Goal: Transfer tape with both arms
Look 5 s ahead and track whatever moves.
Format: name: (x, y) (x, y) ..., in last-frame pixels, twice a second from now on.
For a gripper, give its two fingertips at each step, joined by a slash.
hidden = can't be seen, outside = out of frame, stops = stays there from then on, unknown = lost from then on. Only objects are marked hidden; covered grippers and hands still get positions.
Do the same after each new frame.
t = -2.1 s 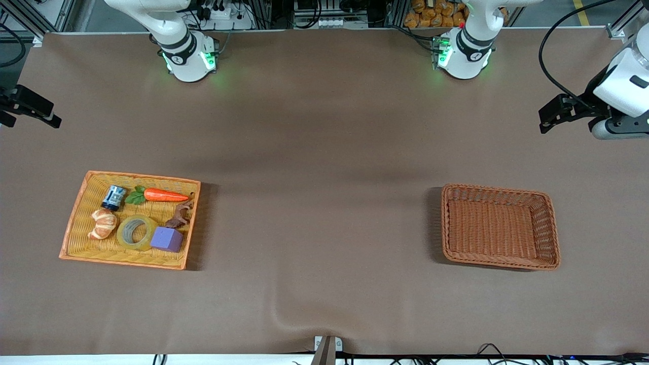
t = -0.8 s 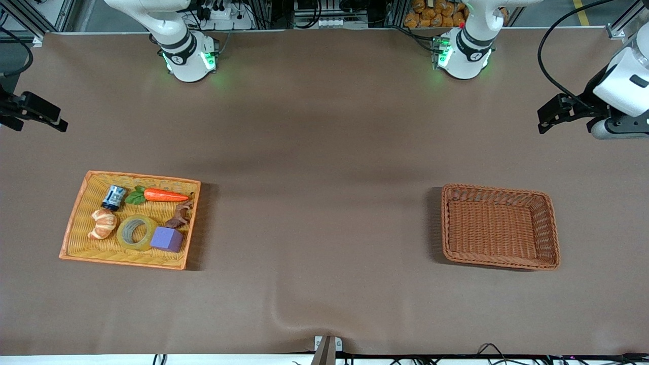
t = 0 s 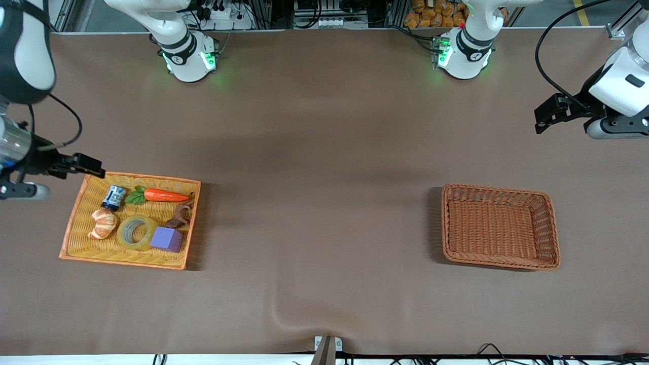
yellow tape roll: (137, 233) (137, 233) (137, 233) (137, 233) (132, 231) (128, 226) (137, 216) (197, 204) (256, 194) (295, 189) (303, 191)
robot's left gripper: (539, 131)/(583, 130) (537, 134)/(581, 133) (539, 133)/(583, 132) (526, 131)/(570, 132) (528, 127)/(573, 128) (531, 130)/(575, 130) (542, 139)/(585, 138) (532, 149)/(574, 148) (501, 173)/(540, 174) (443, 190)/(478, 191) (413, 194)/(446, 192)
robot's right gripper: (67, 176)/(103, 175) (95, 212)/(126, 212) (111, 228)/(138, 227) (118, 232)/(143, 232) (125, 234)/(132, 233) (98, 229)/(105, 227) (115, 221)/(122, 220) (174, 210)/(181, 208) (235, 199)/(242, 198) (286, 187)/(293, 187) (299, 189)/(306, 189)

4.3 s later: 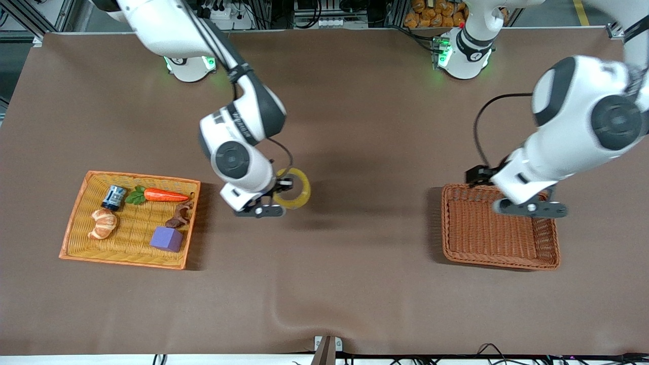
yellow tape roll: (291, 189) (300, 190) (309, 192) (317, 194) (317, 194) (317, 194) (330, 207) (396, 222) (474, 223) (494, 222) (495, 222)
robot's left gripper: (471, 185)/(508, 188) (418, 195)/(451, 194) (409, 197)/(441, 194) (365, 196)/(395, 191) (325, 192)/(352, 186) (324, 191)/(343, 187) (331, 198)/(337, 196) (401, 224)/(408, 223) (493, 226)/(500, 227) (498, 227)/(518, 231) (510, 212)/(548, 220)
robot's right gripper: (272, 189)/(279, 189) (295, 190)/(302, 190) (294, 190)/(312, 190) (237, 201)/(267, 201) (141, 202)/(173, 198) (68, 161)/(107, 159) (37, 152)/(77, 151) (30, 143)/(70, 144) (32, 135)/(74, 135) stops

